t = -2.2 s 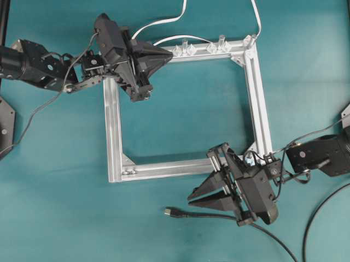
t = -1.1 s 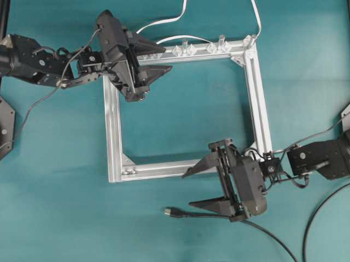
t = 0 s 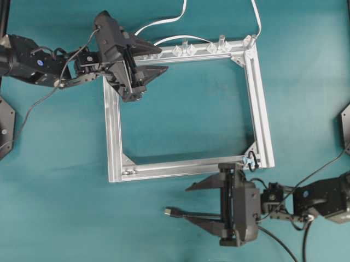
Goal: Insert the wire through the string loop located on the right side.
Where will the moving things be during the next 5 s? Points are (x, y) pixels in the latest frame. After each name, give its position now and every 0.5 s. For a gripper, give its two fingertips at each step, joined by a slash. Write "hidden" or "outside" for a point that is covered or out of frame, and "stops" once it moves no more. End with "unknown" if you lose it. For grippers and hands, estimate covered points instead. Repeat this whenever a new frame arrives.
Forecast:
black USB cable: (262, 229) (262, 229) (262, 229) (262, 229) (265, 228) (267, 226) (269, 224) (279, 220) (290, 218) (300, 216) (309, 213)
robot's left gripper: (159, 47)/(168, 70) (157, 49)/(166, 71) (157, 49)/(166, 71) (157, 50)/(166, 72) (155, 53)/(164, 76) stops
robot's right gripper: (187, 220)/(188, 187) (186, 229)/(187, 198) (185, 229)/(186, 198) (187, 219)/(187, 214) (189, 216)/(189, 212) (191, 222)/(191, 217) (193, 219)/(193, 215) (204, 216)/(204, 212) (237, 215)/(236, 211) (266, 212)/(264, 208) (281, 207)/(280, 203)

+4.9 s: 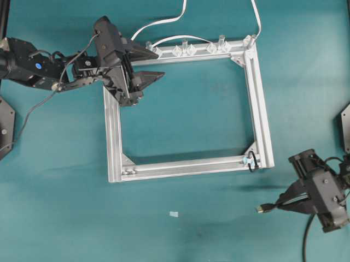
black USB cable: (307, 214) (314, 208) (321, 196) (325, 191) (325, 191) (325, 191) (325, 192) (327, 193) (327, 191) (322, 191) (320, 190)
robot's left gripper: (156, 54)/(164, 76) (156, 54)/(164, 76) (157, 53)/(166, 75) (157, 53)/(166, 75) (157, 53)/(166, 75) (157, 53)/(166, 75) (157, 53)/(166, 75) (158, 52)/(166, 74) (159, 53)/(167, 76) (159, 57)/(167, 79) (170, 64)/(177, 87)
robot's right gripper: (278, 208)/(277, 204) (287, 198)/(286, 194) (287, 172)/(286, 168) (287, 160)/(286, 156) (286, 160)/(286, 156) (286, 160)/(286, 156) (284, 162)/(283, 158) (275, 164)/(275, 160) (266, 164)/(265, 160) (256, 163)/(256, 159) (254, 162)/(254, 158)

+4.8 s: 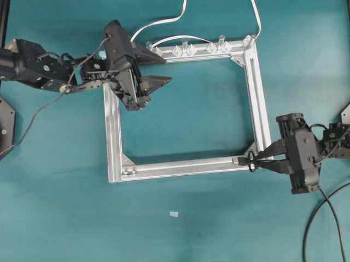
robot's left gripper: (163, 59)/(171, 81) (177, 79)/(182, 103) (185, 114)/(189, 138) (185, 129)/(192, 160) (206, 135)/(213, 167) (226, 147)/(232, 180) (240, 146)/(245, 180) (243, 143)/(248, 176) (243, 153)/(245, 165) stops
robot's right gripper: (255, 162)/(254, 158) (254, 161)/(254, 157) (254, 160)/(253, 156) (254, 160)/(253, 156) (254, 160)/(253, 156) (253, 160)/(253, 156) (253, 160)/(253, 156) (253, 160)/(253, 156) (253, 159)/(253, 155) (254, 159)/(253, 155) (257, 173)/(253, 142)

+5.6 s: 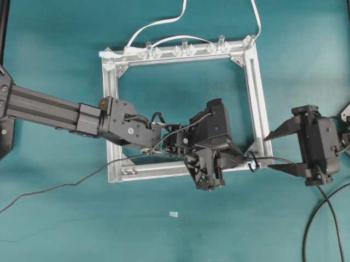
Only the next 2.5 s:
black USB cable: (320, 189) (316, 188) (299, 185) (276, 185) (261, 178) (251, 171)
robot's left gripper: (241, 153)/(243, 165) (238, 151)/(240, 162) (209, 146)/(211, 157) (175, 152)/(177, 163) (143, 154)/(144, 166) (111, 158)/(112, 169)

